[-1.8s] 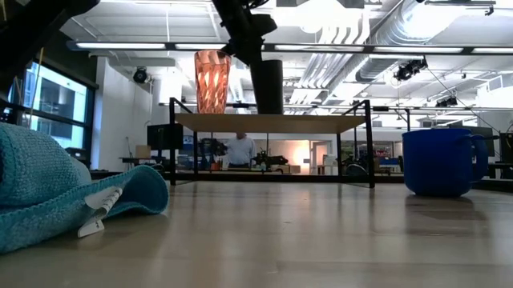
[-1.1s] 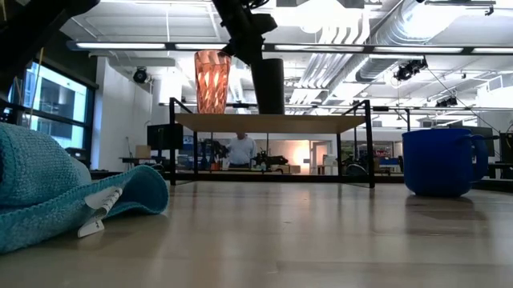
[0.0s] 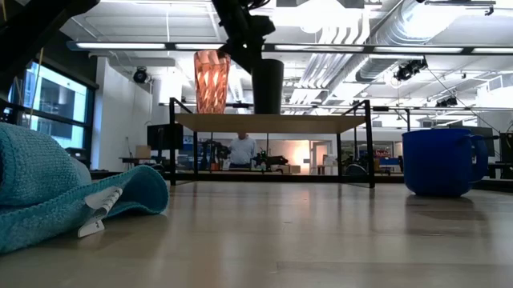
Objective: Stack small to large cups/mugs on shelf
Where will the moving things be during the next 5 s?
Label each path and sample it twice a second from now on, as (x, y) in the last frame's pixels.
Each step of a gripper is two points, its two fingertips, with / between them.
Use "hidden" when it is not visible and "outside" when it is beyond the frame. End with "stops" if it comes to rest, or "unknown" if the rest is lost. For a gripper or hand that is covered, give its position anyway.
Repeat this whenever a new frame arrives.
robot's left gripper: (255, 67)/(261, 64) (256, 66)/(262, 64) (264, 59)/(270, 55) (258, 62)/(264, 60) (255, 63)/(261, 61) (253, 64)/(259, 62) (259, 44)/(266, 41) outside outside outside outside
robot's right gripper: outside outside outside outside outside outside outside (402, 8)/(399, 17) (430, 12)/(427, 20) (447, 44)/(447, 52) (421, 15)/(422, 23)

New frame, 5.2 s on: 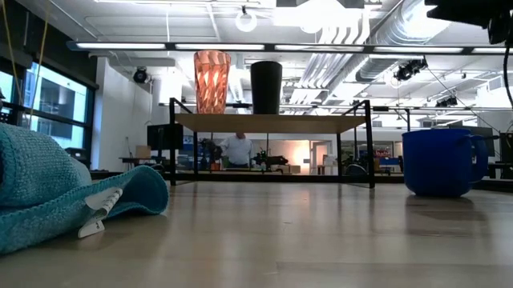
blue mug: (442, 162) (442, 162) (442, 162) (442, 162) (442, 162) (442, 162) (442, 162) (439, 162) (431, 162) stops
robot's right gripper: (423, 4)/(424, 13) outside/(427, 8) (436, 47)/(436, 58) (456, 82)/(456, 87) (483, 82)/(486, 86) (473, 103)/(485, 112) (462, 123)/(476, 130) (460, 137)/(476, 143) (466, 134)/(472, 136) (448, 85)/(452, 87) (439, 75)/(453, 83)

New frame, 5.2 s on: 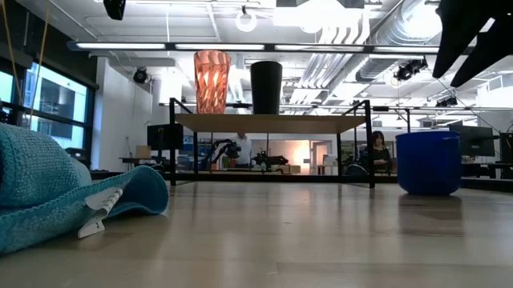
blue mug: (429, 162) (429, 162) (429, 162) (429, 162) (429, 162) (429, 162) (430, 162) (426, 156) (416, 140) (406, 123) (375, 82)
robot's right gripper: (436, 79)/(450, 86) (437, 97)/(453, 101) (448, 125)/(466, 125) (442, 136)/(459, 136) (440, 140)/(457, 139) (440, 140)/(456, 138) (441, 154)/(458, 153) (443, 151)/(452, 151) (438, 146)/(440, 146) (423, 109)/(425, 109) (390, 65)/(392, 65)

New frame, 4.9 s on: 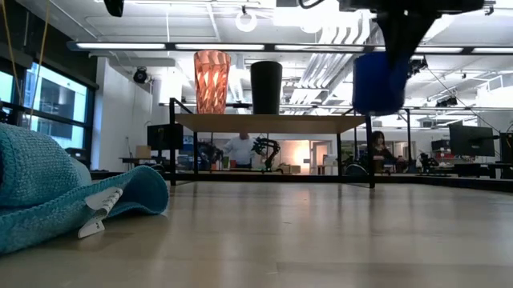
blue mug: (379, 84) (358, 74) (335, 80) (321, 85) (315, 92) (313, 96) (319, 81) (318, 85) (320, 90) (319, 95) (317, 97)
robot's right gripper: (396, 69)/(398, 69) (371, 60)/(373, 60) (347, 69)/(349, 69) (334, 77)/(335, 77) (323, 90)/(324, 90) (322, 93)/(323, 93) (328, 68)/(329, 68) (328, 76)/(329, 76) (332, 79)/(333, 79) (329, 86)/(331, 86) (333, 87)/(334, 88)

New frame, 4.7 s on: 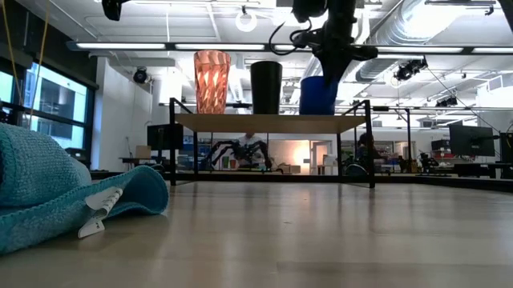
robot's right gripper: (330, 87)/(331, 88) (333, 87)/(334, 88) (331, 87)/(335, 88) (325, 86)/(329, 87) (326, 87)/(331, 88) (325, 86)/(330, 87) (319, 85)/(327, 87) (317, 85)/(328, 87) (312, 83)/(323, 86) (314, 83)/(325, 86) (307, 63)/(317, 67)

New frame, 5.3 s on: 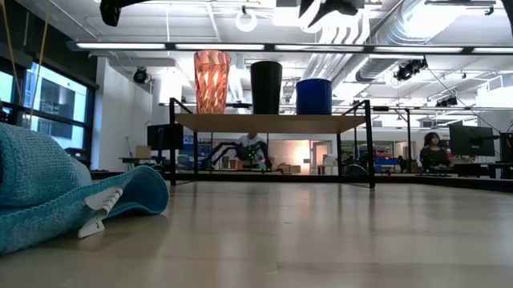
robot's left gripper: outside outside outside outside outside outside outside outside outside outside (164, 4)/outside
robot's right gripper: (299, 24)/(307, 31) outside outside outside outside outside outside outside outside outside outside

